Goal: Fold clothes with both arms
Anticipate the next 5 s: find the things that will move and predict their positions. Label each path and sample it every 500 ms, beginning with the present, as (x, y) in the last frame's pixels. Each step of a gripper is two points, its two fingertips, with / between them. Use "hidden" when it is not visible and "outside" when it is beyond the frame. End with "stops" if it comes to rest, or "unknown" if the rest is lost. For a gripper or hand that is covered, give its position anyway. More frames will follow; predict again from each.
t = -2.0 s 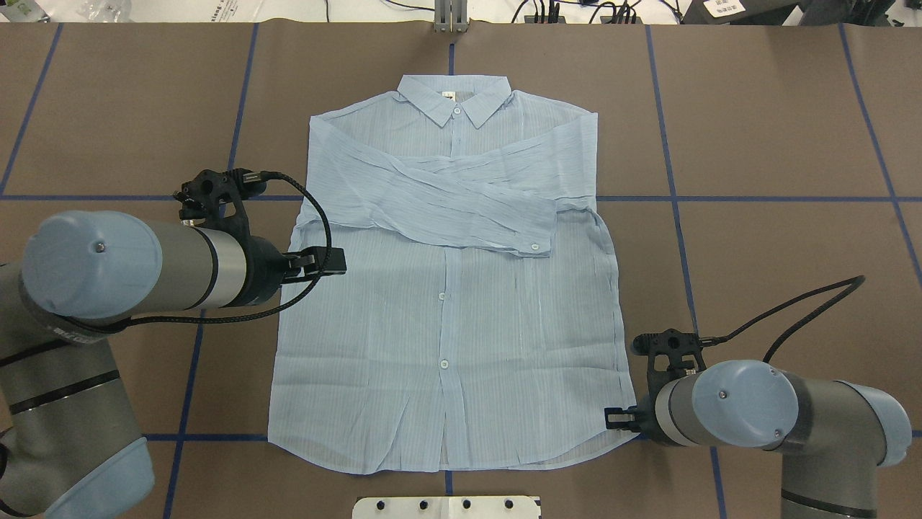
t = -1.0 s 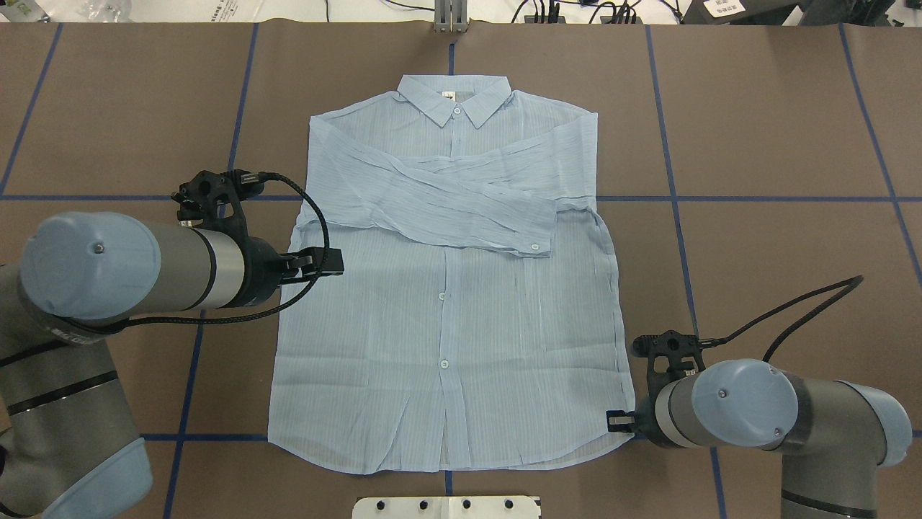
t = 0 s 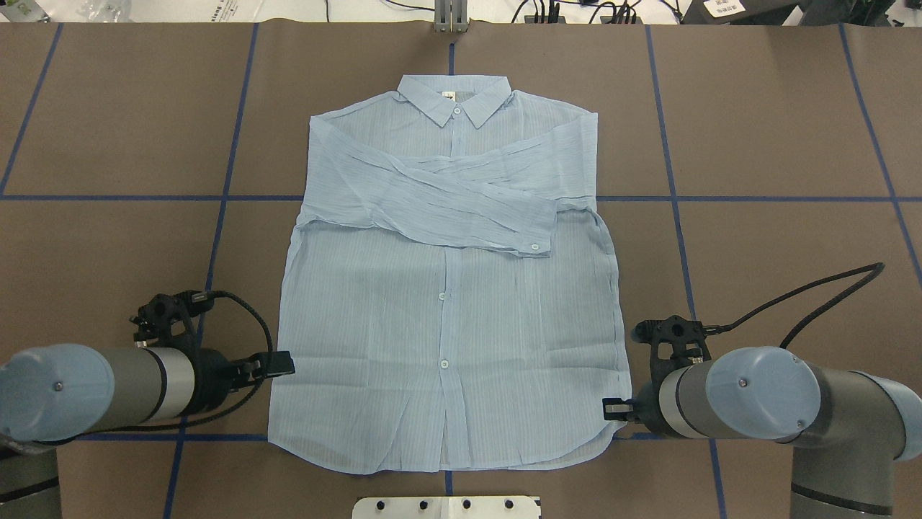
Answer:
light blue shirt: (452, 284) (452, 284) (452, 284) (452, 284) (452, 284) (452, 283) (452, 281) (452, 275) (452, 264) (452, 247) (451, 229)
robot's left gripper: (240, 381)/(291, 366) (259, 426)/(306, 411) (262, 428)/(303, 414) (267, 426)/(296, 417) (270, 428)/(294, 420) (284, 423)/(284, 423) (281, 406)/(282, 406) (276, 380)/(277, 380) (281, 374)/(282, 374) (276, 356)/(277, 356) (269, 315)/(269, 315)
robot's right gripper: (626, 412)/(626, 412) (625, 408)/(625, 408) (625, 407)/(625, 407) (626, 406)/(626, 406) (627, 405)/(627, 405) (628, 402)/(628, 402) (634, 387)/(634, 387) (640, 373)/(640, 373) (641, 355)/(642, 355) (648, 328)/(649, 328) (641, 302)/(641, 302)

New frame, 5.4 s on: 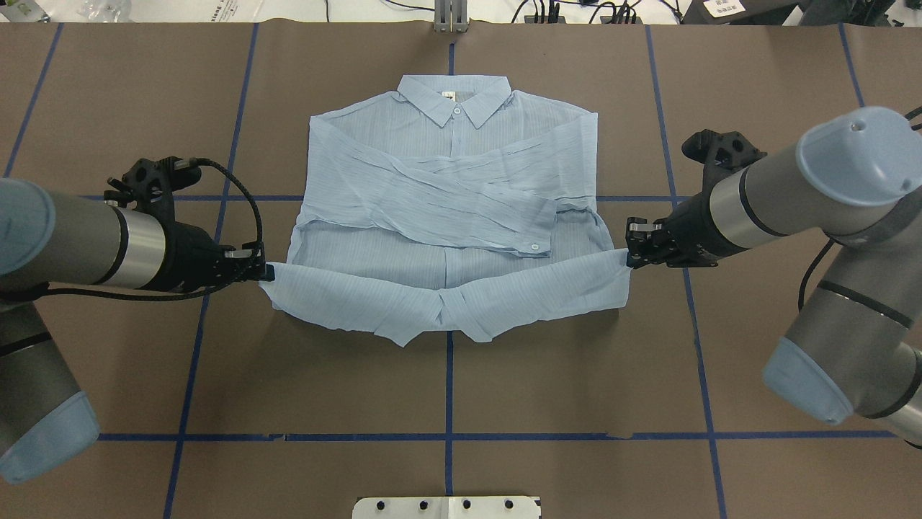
light blue shirt: (451, 215) (451, 199) (452, 189) (453, 180) (453, 173) stops
robot's left gripper: (271, 272)/(271, 272) (269, 211)/(269, 210) (283, 157)/(283, 157) (287, 116)/(287, 116) (294, 99)/(294, 99) (290, 101)/(290, 101) (294, 98)/(294, 98) (294, 97)/(294, 97) (275, 103)/(303, 91) (262, 103)/(303, 85) (257, 105)/(299, 86)
robot's right gripper: (632, 260)/(632, 260) (631, 198)/(631, 198) (633, 147)/(633, 147) (627, 112)/(627, 112) (619, 89)/(619, 89) (619, 81)/(620, 81) (608, 74)/(608, 74) (607, 75)/(607, 76) (589, 78)/(615, 88) (576, 115)/(623, 131) (591, 175)/(639, 188)

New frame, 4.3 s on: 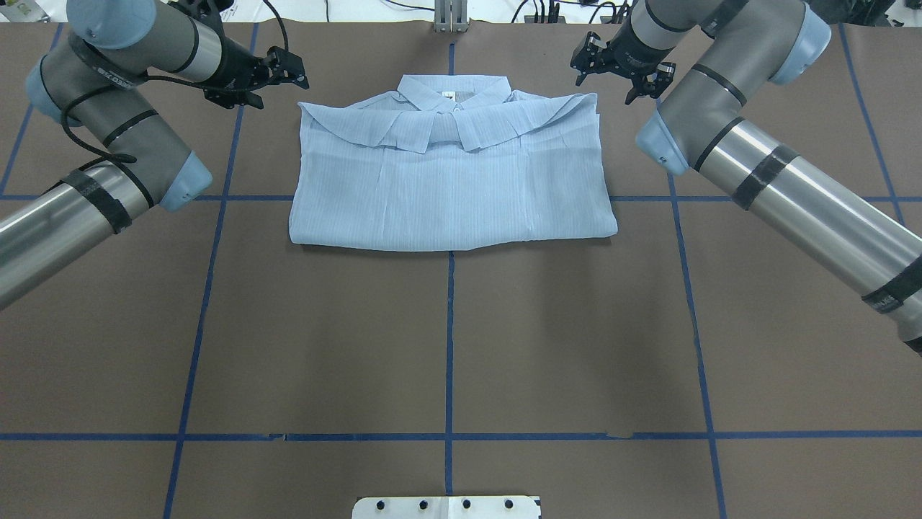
light blue shirt: (452, 170) (452, 170) (452, 170) (452, 170) (457, 175) (466, 184) (487, 213) (534, 290) (568, 352) (572, 378) (575, 379)
robot's left gripper: (264, 103)/(305, 86) (258, 104)/(300, 86) (257, 105)/(299, 87) (257, 105)/(298, 86) (257, 105)/(298, 86) (256, 105)/(298, 86) (248, 110)/(289, 90) (243, 115)/(284, 96) (238, 121)/(279, 103) (244, 125)/(285, 107) (299, 195)/(340, 173)
robot's right gripper: (581, 85)/(625, 101) (583, 155)/(630, 169) (592, 192)/(639, 205) (589, 211)/(629, 220) (599, 220)/(609, 223) (612, 235)/(612, 235) (641, 290)/(641, 290) (680, 405)/(680, 405) outside outside (592, 433)/(649, 434)

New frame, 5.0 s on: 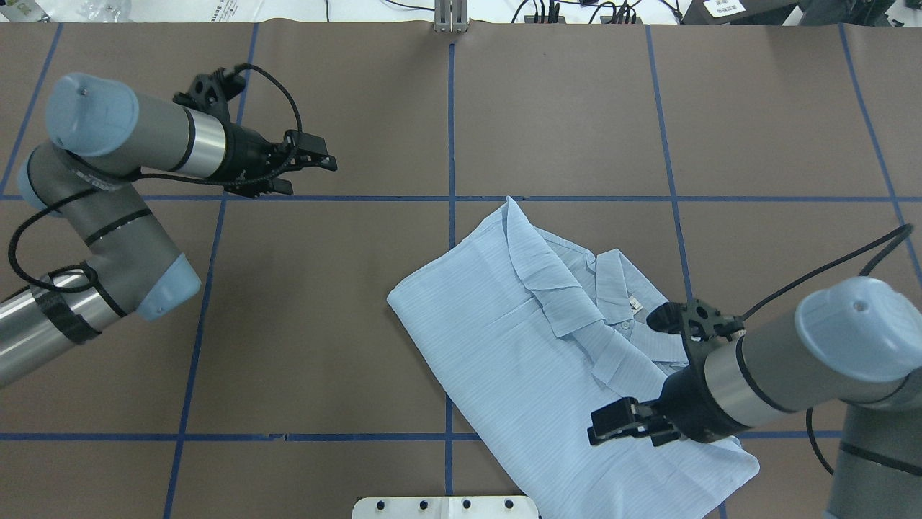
light blue shirt: (575, 379) (575, 379) (575, 379) (575, 379) (575, 379) (576, 379) (575, 377) (527, 327) (478, 277) (463, 262) (461, 259)
robot's left gripper: (297, 191)/(337, 170) (371, 288)/(412, 262) (385, 305)/(422, 283) (385, 312)/(420, 292) (390, 311)/(419, 294) (409, 301)/(410, 300) (390, 257)/(390, 257) (371, 179)/(371, 179) (383, 128)/(383, 127) (385, 103)/(385, 103) (374, 97)/(386, 92)
robot's right gripper: (592, 438)/(649, 438) (594, 340)/(650, 349) (595, 326)/(650, 336) (595, 324)/(650, 335) (595, 322)/(650, 333) (597, 319)/(652, 330) (602, 306)/(657, 318) (606, 287)/(661, 301) (609, 274)/(663, 288) (611, 268)/(665, 283) (601, 268)/(655, 282)

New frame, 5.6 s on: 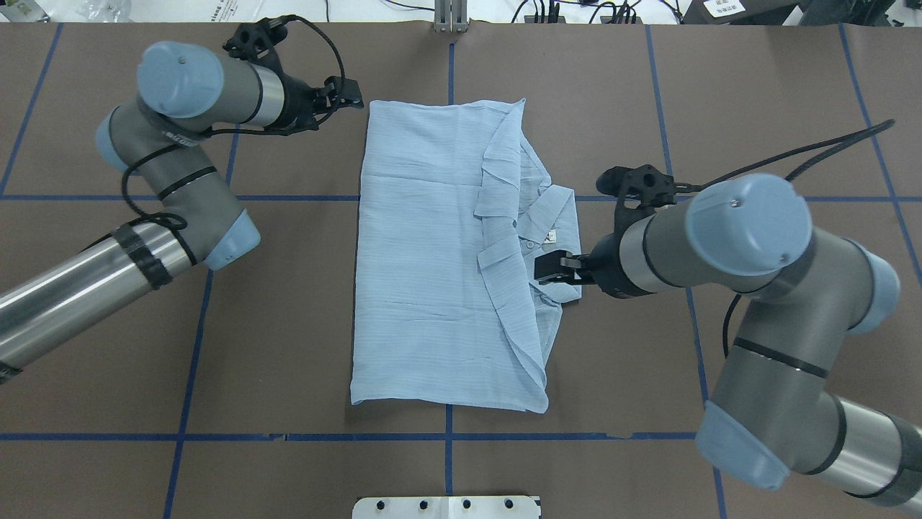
robot's left gripper: (319, 123)/(361, 103) (288, 146)/(333, 127) (287, 150)/(333, 131) (287, 152)/(333, 133) (290, 153)/(335, 134) stops
robot's right gripper: (547, 277)/(605, 284) (512, 310)/(568, 302) (507, 348)/(558, 331) (513, 353)/(564, 336) (533, 337)/(584, 319) (583, 322)/(634, 304) (590, 295)/(644, 277) (525, 265)/(577, 246) (512, 271)/(561, 249) (517, 280)/(564, 257) (521, 284)/(567, 261)

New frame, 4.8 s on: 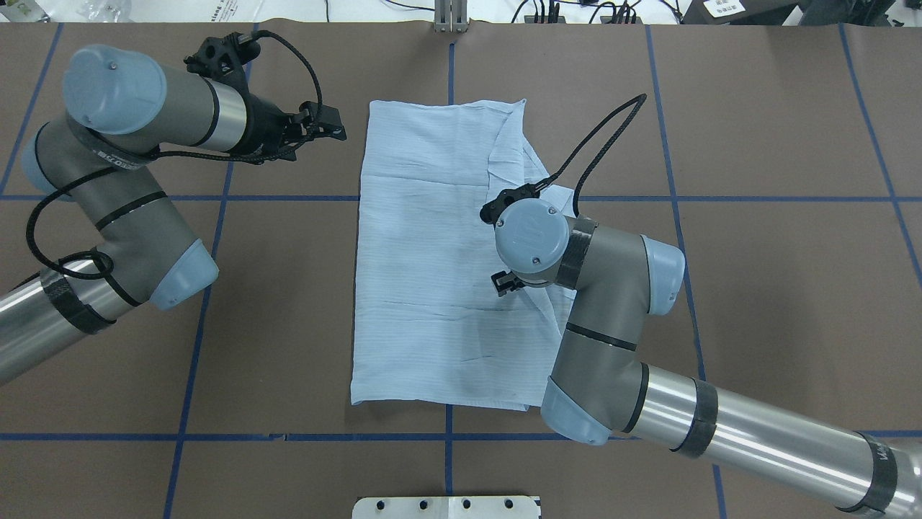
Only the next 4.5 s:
robot's right gripper: (520, 283)/(566, 261) (525, 282)/(571, 258) (565, 264)/(611, 240) (613, 235)/(660, 209) (567, 200)/(615, 175) (518, 185)/(564, 161) (508, 199)/(552, 174) (509, 209)/(552, 184) (524, 209)/(567, 185) (561, 186)/(606, 164)

